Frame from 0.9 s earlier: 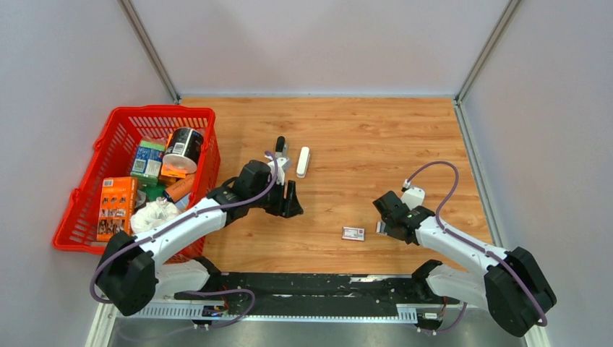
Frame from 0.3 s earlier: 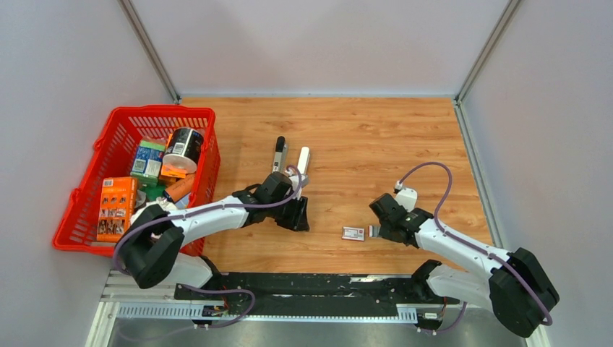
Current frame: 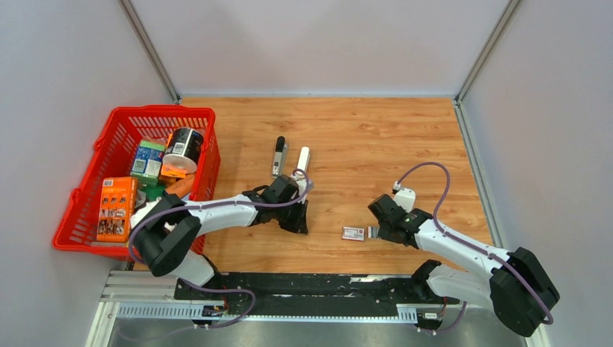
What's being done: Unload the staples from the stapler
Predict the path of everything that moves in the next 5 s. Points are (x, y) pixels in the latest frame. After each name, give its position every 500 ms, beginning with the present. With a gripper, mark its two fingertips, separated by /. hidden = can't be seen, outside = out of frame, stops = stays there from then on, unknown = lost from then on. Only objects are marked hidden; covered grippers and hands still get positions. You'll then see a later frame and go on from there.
small white staple box: (353, 233) (353, 234) (350, 235) (347, 236) (347, 237) (347, 237) (346, 237) (343, 237) stops
small tray of silver staples: (376, 232) (373, 234) (370, 236) (367, 237) (367, 238) (367, 239) (366, 238) (363, 237) (358, 237) (350, 236) hidden
robot's left gripper: (307, 232)/(307, 232) (315, 232)/(315, 232) (323, 233)/(323, 233) (324, 234)/(324, 234) (324, 234)/(324, 234) (324, 234)/(324, 234) (327, 236)/(327, 236) stops
robot's right gripper: (386, 233)/(387, 233) (384, 234)/(384, 234) (380, 235)/(380, 235) (378, 236)/(378, 236) (378, 238)/(379, 238) (379, 239)/(379, 239) (378, 239)/(378, 239) (375, 237)/(375, 238) (368, 236)/(368, 236) (361, 236)/(362, 236) (351, 235)/(351, 235)

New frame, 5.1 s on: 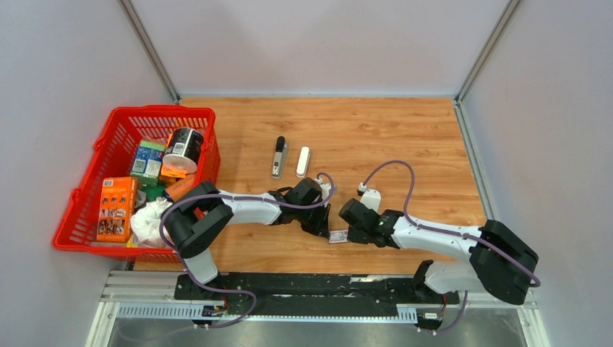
robot's left gripper: (329, 237)/(329, 237) (329, 237)/(329, 237) (329, 237)/(329, 237) (329, 237)/(329, 237) (330, 238)/(330, 238) (329, 238)/(329, 238) (327, 240)/(327, 240) (326, 237)/(326, 237) (323, 227)/(323, 228) (302, 204)/(316, 212) (273, 187)/(294, 197)
robot's right gripper: (350, 235)/(351, 235) (351, 236)/(353, 236) (356, 233)/(360, 234) (359, 235)/(360, 235) (353, 233)/(353, 233) (350, 232)/(350, 232) (347, 235)/(347, 235) (359, 234)/(360, 234) (359, 224)/(371, 225) (350, 206)/(380, 205) (352, 183)/(384, 183)

